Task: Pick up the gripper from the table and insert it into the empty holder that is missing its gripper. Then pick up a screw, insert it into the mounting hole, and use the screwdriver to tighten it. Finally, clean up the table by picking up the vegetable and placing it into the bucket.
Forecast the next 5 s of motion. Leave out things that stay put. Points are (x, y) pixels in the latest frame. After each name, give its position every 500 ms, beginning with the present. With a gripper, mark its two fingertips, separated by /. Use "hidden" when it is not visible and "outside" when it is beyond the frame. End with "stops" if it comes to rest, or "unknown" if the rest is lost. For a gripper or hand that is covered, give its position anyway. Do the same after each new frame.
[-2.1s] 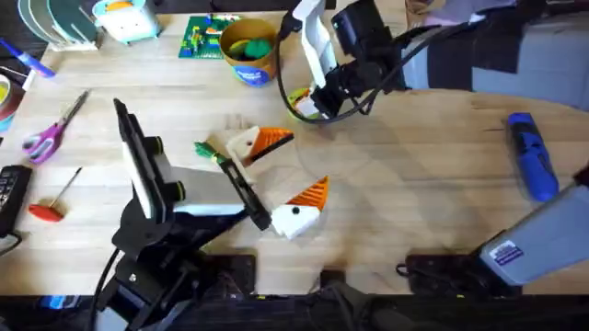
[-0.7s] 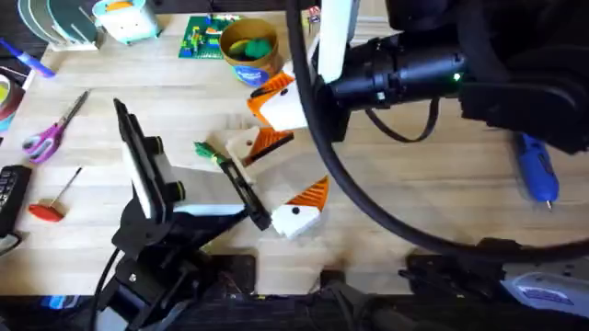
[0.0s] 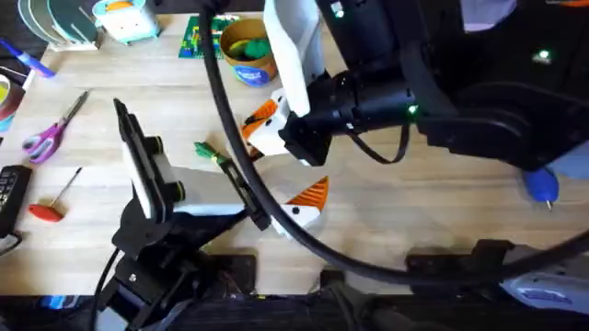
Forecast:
small black screw: (248, 121) (244, 130) (246, 130) (246, 131) hidden (249, 143) (249, 143) (249, 143) (254, 149) (261, 160) (269, 172)
left gripper: (294, 134)/(328, 177) (294, 134)/(328, 177) (294, 134)/(328, 177) (294, 134)/(328, 177) (294, 134)/(328, 177) (294, 134)/(328, 177) (294, 134)/(328, 177) (294, 134)/(328, 177) (298, 140)/(322, 170) (305, 149)/(314, 160) (314, 163)/(316, 166)
right gripper: (241, 131)/(244, 127) (237, 139)/(239, 134) (238, 139)/(241, 134) (238, 140)/(241, 135) (237, 145)/(245, 127) (233, 152)/(253, 109) (296, 105)/(328, 70) (359, 97)/(394, 74) (368, 130)/(395, 96) (359, 157)/(376, 106) (360, 165)/(374, 108)

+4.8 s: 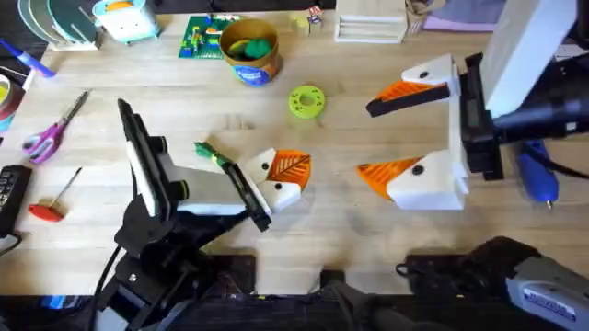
blue electric screwdriver: (533, 158) (533, 158) (533, 158) (533, 158) (533, 158) (532, 158) (530, 158) (528, 159) (525, 120) (540, 68) (551, 66)
small black screw: (265, 166) (274, 178) (275, 180) (275, 182) stops
left gripper: (308, 154)/(311, 157) (320, 172)/(321, 175) (321, 175)/(322, 178) (322, 177)/(323, 181) (323, 180)/(324, 184) stops
right gripper: (356, 167)/(367, 110) (371, 161)/(389, 108) (406, 155)/(432, 116) (441, 149)/(474, 125) (476, 143)/(517, 134) (499, 139)/(542, 140) (503, 139)/(538, 140) (505, 139)/(535, 141) (505, 100)/(533, 102) (531, 32)/(555, 35) (557, 14)/(579, 22)

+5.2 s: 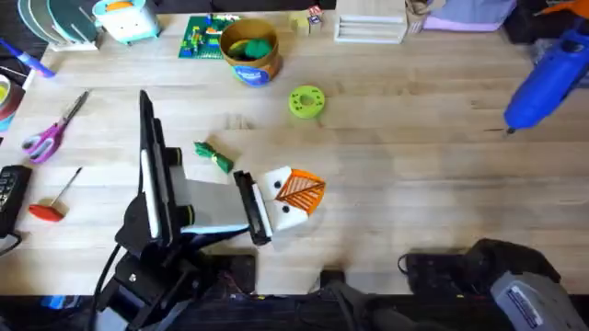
blue electric screwdriver: (552, 76) (441, 73) (329, 70) (272, 73) (260, 79) (260, 83) (260, 86) (260, 88) (260, 80) (289, 60) (359, 44)
right gripper: (563, 20)/(584, 31) (436, 42)/(453, 40) (309, 65)/(322, 50) (246, 74)/(256, 55) (233, 76)/(243, 59) (235, 80)/(244, 63) (234, 81)/(243, 64) (234, 82)/(243, 65) (233, 70)/(243, 53) (261, 47)/(272, 32) (334, 40)/(348, 26)

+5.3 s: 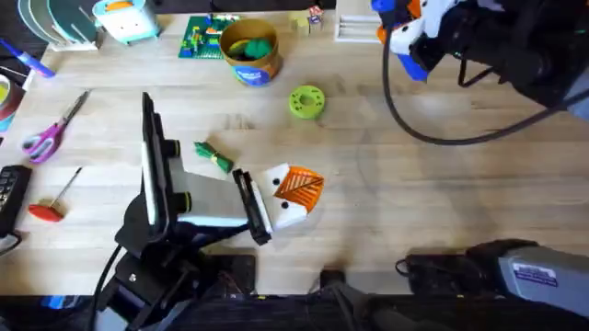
blue electric screwdriver: (401, 35) (388, 83) stops
small black screw: (276, 181) (276, 181) (276, 181) (276, 180) (275, 178) (273, 174) (253, 147) (152, 125) hidden hidden hidden
left gripper: (322, 177)/(324, 180) (322, 177)/(324, 180) (322, 177)/(324, 180) (322, 177)/(324, 181) (321, 175)/(324, 182) (319, 172)/(326, 185) (296, 142)/(329, 184) (208, 116)/(266, 130) (207, 115)/(256, 125) (198, 135)/(247, 128) (184, 169)/(237, 137)
right gripper: (378, 35)/(394, 22) (371, 93)/(373, 72) (366, 103)/(372, 49) (362, 92)/(379, 43) (364, 74)/(402, 35) (378, 81)/(430, 48) (374, 84)/(428, 50) (373, 84)/(427, 50) (373, 84)/(427, 50) (373, 87)/(427, 53) (375, 92)/(426, 60)

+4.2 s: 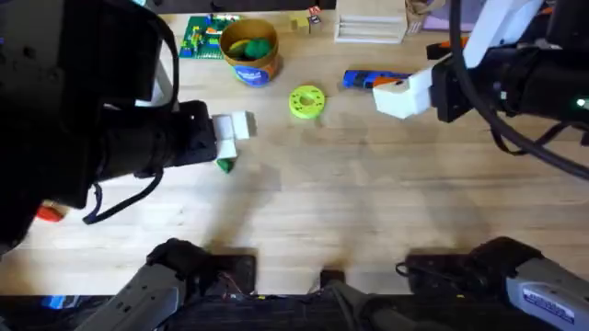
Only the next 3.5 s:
green toy vegetable: (214, 156) (214, 156) (212, 158) (209, 161) (200, 105) (202, 29) (230, 37) (237, 48)
left gripper: (207, 115)/(252, 123) (193, 149)/(243, 132) (189, 170)/(234, 142) (200, 171)/(224, 155) (196, 110)/(210, 100) (196, 30)/(208, 22) (213, 38)/(243, 27) (208, 48)/(261, 30)

